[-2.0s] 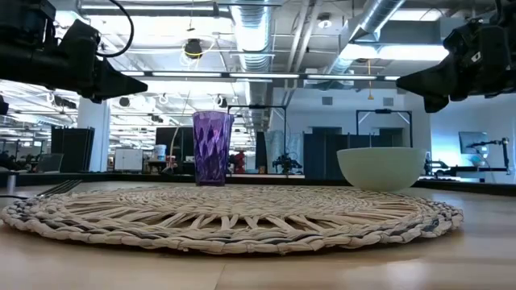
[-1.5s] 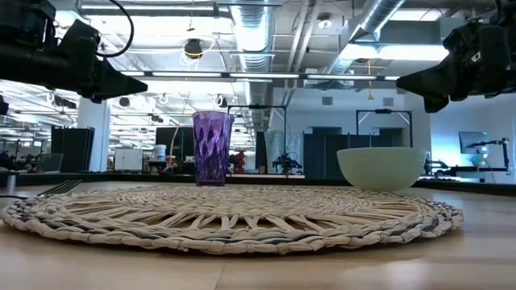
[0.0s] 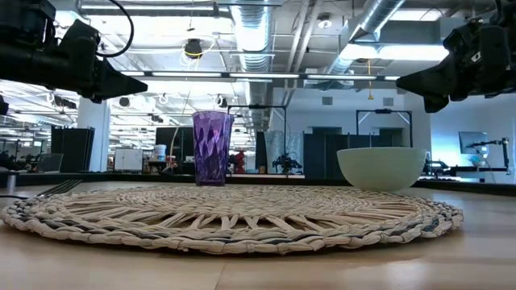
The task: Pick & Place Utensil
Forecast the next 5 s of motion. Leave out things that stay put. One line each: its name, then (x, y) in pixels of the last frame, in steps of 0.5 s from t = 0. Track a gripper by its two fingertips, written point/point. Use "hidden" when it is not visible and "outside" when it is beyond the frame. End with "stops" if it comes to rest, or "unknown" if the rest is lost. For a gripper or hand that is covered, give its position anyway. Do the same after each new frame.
robot's left gripper: (147, 88)/(147, 88) (147, 88)/(147, 88) (147, 88)/(147, 88) (147, 88)/(147, 88) (147, 88)/(147, 88) (147, 87)/(147, 86) (148, 76)/(148, 74) (150, 55)/(150, 50) (187, 37)/(187, 32) (194, 46)/(195, 41) (194, 47)/(195, 42)
robot's right gripper: (396, 85)/(396, 85) (396, 85)/(396, 85) (396, 85)/(396, 85) (396, 84)/(396, 85) (396, 85)/(396, 85) (396, 81)/(396, 81) (397, 50)/(397, 50) (399, 32)/(396, 38) (361, 38)/(359, 49) (350, 111)/(351, 118) (352, 147)/(356, 150)

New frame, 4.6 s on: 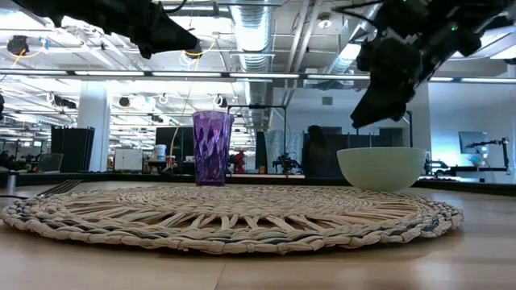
pale green bowl: (381, 169) (381, 169) (380, 169) (343, 129) (314, 125) (285, 121) (270, 139) (264, 144) (260, 147) stops
robot's left gripper: (194, 46)/(195, 42) (194, 47)/(195, 43) (194, 47)/(195, 43) (194, 47)/(195, 43) (194, 48)/(195, 43) (198, 60)/(200, 56) stops
robot's right gripper: (351, 120)/(352, 127) (355, 153)/(358, 156) (363, 168)/(363, 168) (333, 113)/(333, 113) (296, 61)/(295, 61) (310, 67)/(309, 67) (320, 144)/(318, 144) (320, 133)/(304, 135) (315, 70)/(293, 80) (332, 56)/(316, 63) (345, 10)/(332, 19)

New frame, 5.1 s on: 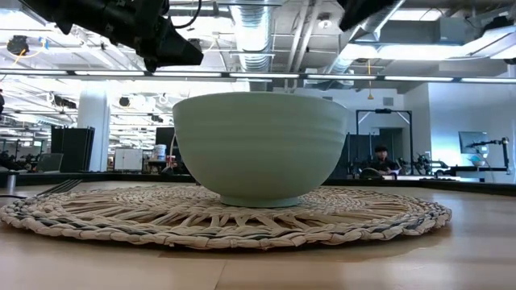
pale green bowl: (260, 147) (260, 147) (260, 147) (260, 147) (260, 147) (260, 147) (260, 147) (263, 147) (272, 147) (278, 147) (281, 147)
dark metal fork: (20, 194) (20, 194) (20, 194) (20, 194) (20, 194) (20, 194) (20, 194) (22, 194) (27, 194) (21, 111) (93, 38)
round woven placemat: (226, 214) (226, 214) (226, 214) (226, 214) (226, 214) (226, 214) (226, 214) (232, 215) (247, 216) (258, 216) (262, 217)
robot's left gripper: (200, 62)/(201, 57) (201, 64)/(202, 59) (215, 23)/(215, 14) (229, 12)/(232, 6) (186, 27)/(190, 20) (32, 134)/(42, 128) outside outside outside outside (116, 7)/(117, 6)
robot's right gripper: (357, 23)/(344, 31) (368, 67)/(359, 73) (356, 111)/(352, 113) (342, 87)/(341, 90) (347, 92)/(344, 95) (348, 88)/(345, 91) (348, 88)/(344, 90) (348, 88)/(344, 91) (348, 89)/(345, 91) (348, 89)/(345, 91) (344, 80)/(340, 83)

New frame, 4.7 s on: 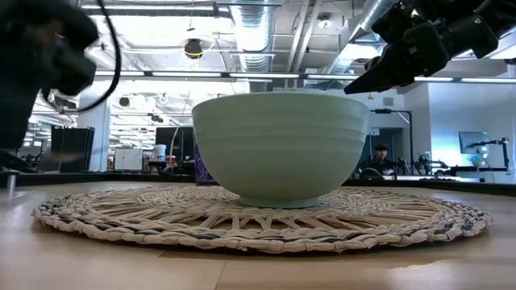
pale green bowl: (281, 147) (281, 147) (281, 147) (281, 147) (271, 137) (259, 132) (247, 126) (248, 127) (248, 127) (250, 128) (254, 130)
dark metal fork: (16, 56) (145, 25) (231, 14) (223, 45) (202, 68) (210, 62) (218, 56) (217, 56) (217, 56) (215, 57) (209, 59)
robot's left gripper: (12, 121)/(13, 120) outside outside (210, 17)/(212, 16) (203, 46)/(206, 43) (226, 65)/(229, 62) (232, 71)/(235, 69) (237, 76)/(240, 74) stops
robot's right gripper: (348, 88)/(344, 90) (343, 79)/(340, 82) (345, 67)/(340, 74) (327, 66)/(326, 66) (299, 75)/(299, 76) (303, 122)/(303, 122) (300, 107)/(299, 107) (308, 89)/(308, 89) (308, 89)/(308, 89) (308, 89)/(308, 89) (314, 93)/(314, 94)

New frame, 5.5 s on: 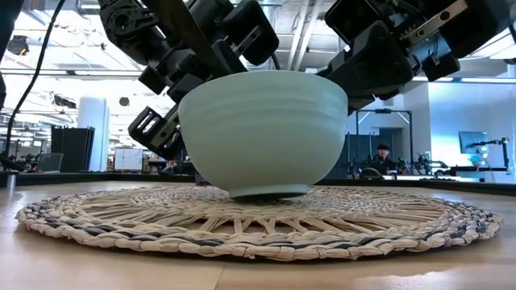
pale green bowl: (263, 134) (265, 138) (270, 146) stops
dark metal fork: (207, 63) (190, 80) (172, 101) (172, 100) stops
robot's left gripper: (244, 85)/(247, 82) (241, 88)/(250, 78) (251, 70)/(259, 59) outside outside outside (246, 21)/(244, 15) (247, 20)/(244, 14) (250, 10)/(248, 5) stops
robot's right gripper: (321, 90)/(321, 90) (317, 92)/(317, 92) (322, 105)/(322, 105) (320, 91)/(320, 91) (343, 22)/(343, 22) (478, 90)/(478, 90) outside outside outside outside outside

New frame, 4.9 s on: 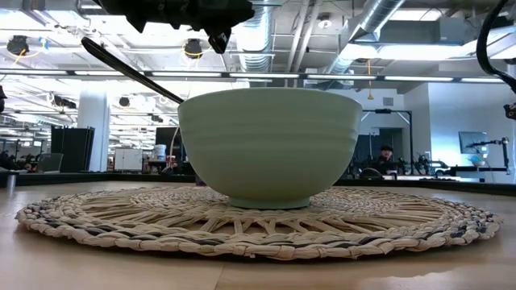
dark metal fork: (173, 97) (173, 97) (173, 97) (173, 97) (173, 97) (174, 95) (174, 92) (175, 89) stops
iridescent spoon: hidden hidden (389, 31) (347, 35) (343, 50) (347, 62) (353, 73) (358, 84) (361, 90) stops
robot's left gripper: (250, 11)/(248, 6) (250, 11)/(247, 6) (244, 30)/(242, 24) (244, 30)/(242, 24) (244, 30)/(242, 24) (244, 30)/(242, 24) (244, 30)/(242, 24) (244, 30)/(242, 24) (244, 28)/(242, 23) (244, 30)/(241, 25) (241, 54)/(240, 50)
robot's right gripper: outside outside (388, 52)/(388, 53) (354, 40)/(355, 41) (317, 69)/(318, 70) (309, 92)/(311, 94) (300, 92)/(305, 98) (301, 96)/(301, 96) (298, 81)/(298, 81) (293, 36)/(293, 36) (311, 43)/(311, 43)

